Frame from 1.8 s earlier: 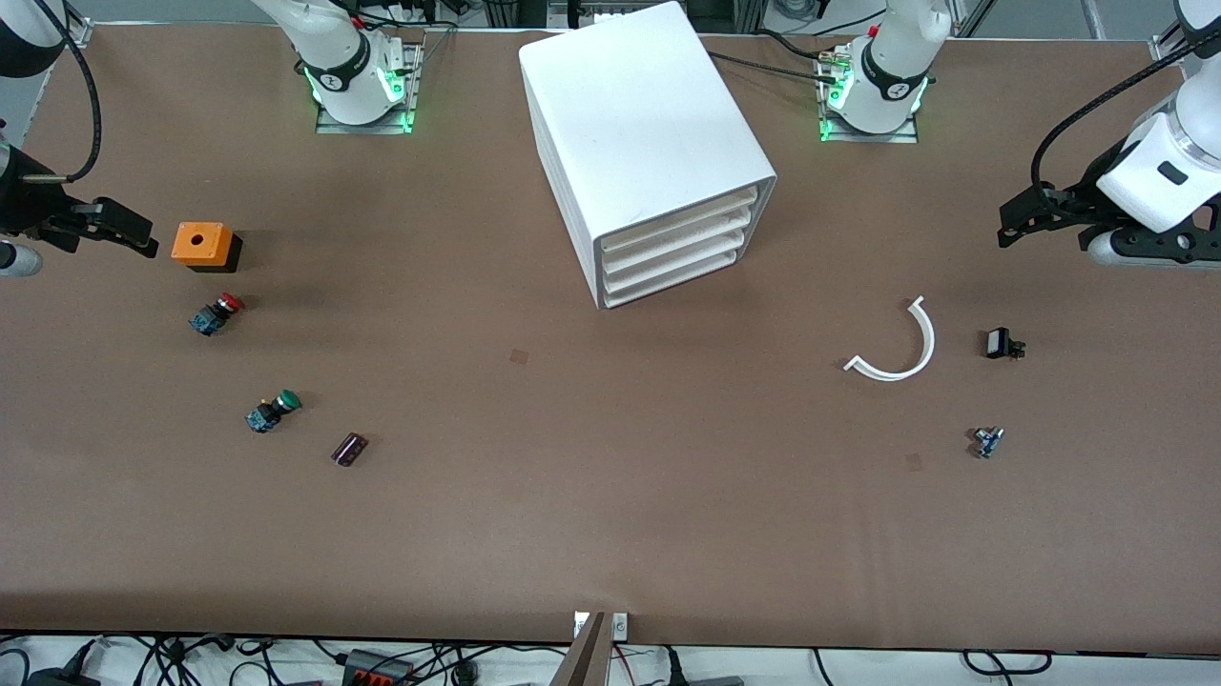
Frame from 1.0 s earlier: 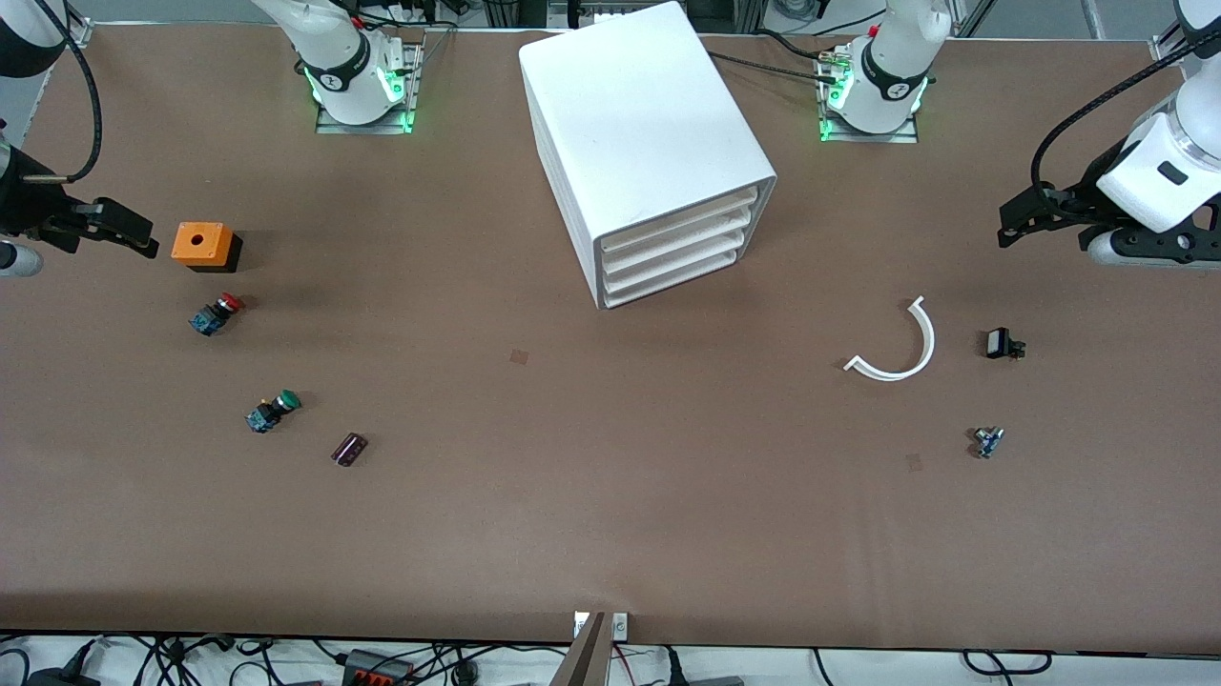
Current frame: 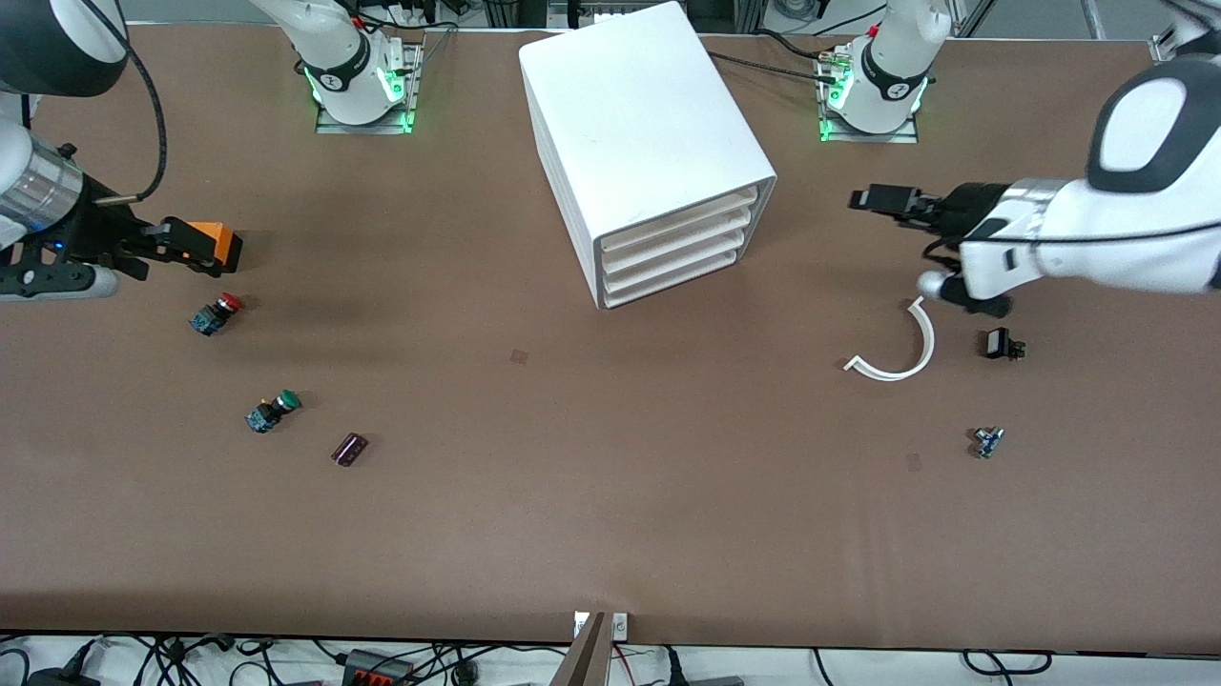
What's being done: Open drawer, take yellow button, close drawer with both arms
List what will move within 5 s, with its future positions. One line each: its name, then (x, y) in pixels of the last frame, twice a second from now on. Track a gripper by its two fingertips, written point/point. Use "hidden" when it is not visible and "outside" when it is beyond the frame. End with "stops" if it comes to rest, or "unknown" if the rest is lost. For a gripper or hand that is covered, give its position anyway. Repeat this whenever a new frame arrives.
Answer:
white drawer: (658, 156) (658, 156) (658, 156) (658, 156) (660, 159) (681, 210) (698, 250) stops
robot's left gripper: (849, 200)/(893, 218) (766, 233)/(782, 265) (726, 222)/(728, 246) (698, 202)/(698, 212) (698, 207)/(698, 210) (715, 252)/(715, 256) (737, 290)/(736, 294) (753, 292)/(754, 306) (818, 295)/(852, 304) (870, 318)/(927, 323) (891, 344)/(952, 348)
robot's right gripper: (149, 274)/(217, 272) (190, 283)/(258, 276) (218, 296)/(287, 284) (273, 308)/(342, 291) (319, 309)/(388, 292) (405, 329)/(474, 308) (502, 329)/(567, 302) (615, 306)/(676, 278) (665, 292)/(720, 264) (676, 293)/(722, 269) (685, 293)/(713, 278)

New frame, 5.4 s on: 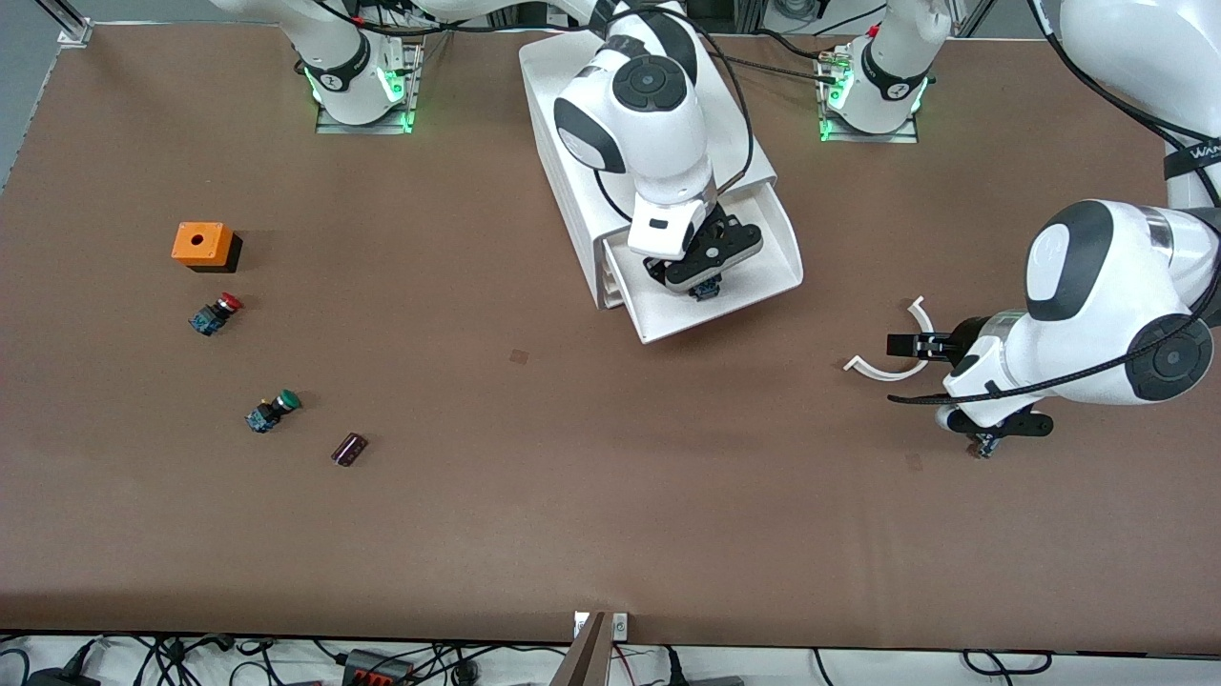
white drawer: (698, 252) (698, 252) (698, 251) (691, 236) (684, 220) (675, 198) (666, 176) (658, 156) stops
yellow push button: (702, 274) (637, 302) (468, 372) (427, 372) (387, 371) (389, 368) stops
robot's left gripper: (891, 345)/(951, 348) (856, 366)/(911, 363) (752, 366)/(806, 353) (722, 326)/(776, 315) (702, 293)/(754, 280) (684, 262)/(733, 245) (672, 246)/(722, 229) (696, 271)/(748, 258) (818, 324)/(880, 325) (957, 283)/(1032, 304) (1006, 248)/(1085, 270)
robot's right gripper: (692, 291)/(716, 279) (619, 317)/(648, 308) (453, 384)/(481, 383) (416, 383)/(441, 381) (374, 387)/(398, 381) (389, 378)/(411, 372) (386, 374)/(407, 368) (367, 384)/(407, 375) (319, 377)/(379, 372) (229, 365)/(298, 365) (163, 356)/(235, 362)

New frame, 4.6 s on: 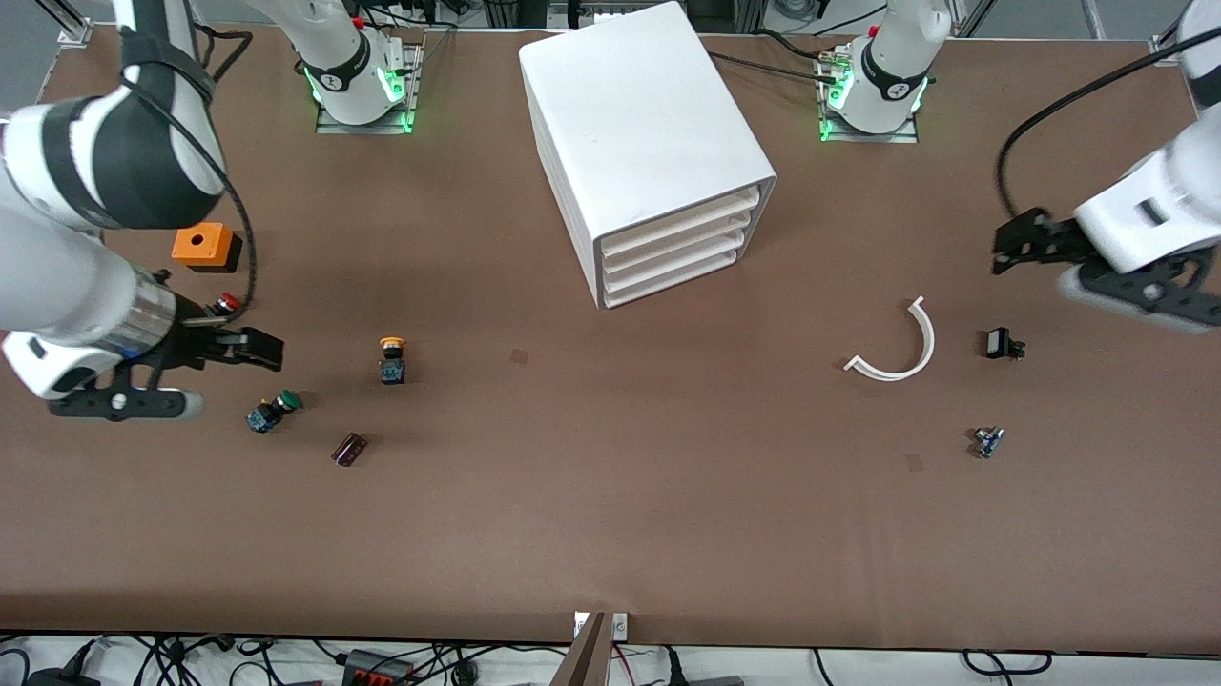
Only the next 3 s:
robot's left gripper: (998, 267)/(1076, 290) (997, 247)/(1076, 269) (998, 242)/(1075, 264) stops
robot's right gripper: (202, 362)/(273, 364) (145, 352)/(217, 359) (78, 323)/(148, 334) (47, 301)/(120, 311) (59, 284)/(132, 291) (65, 273)/(138, 280) (65, 274)/(139, 278)

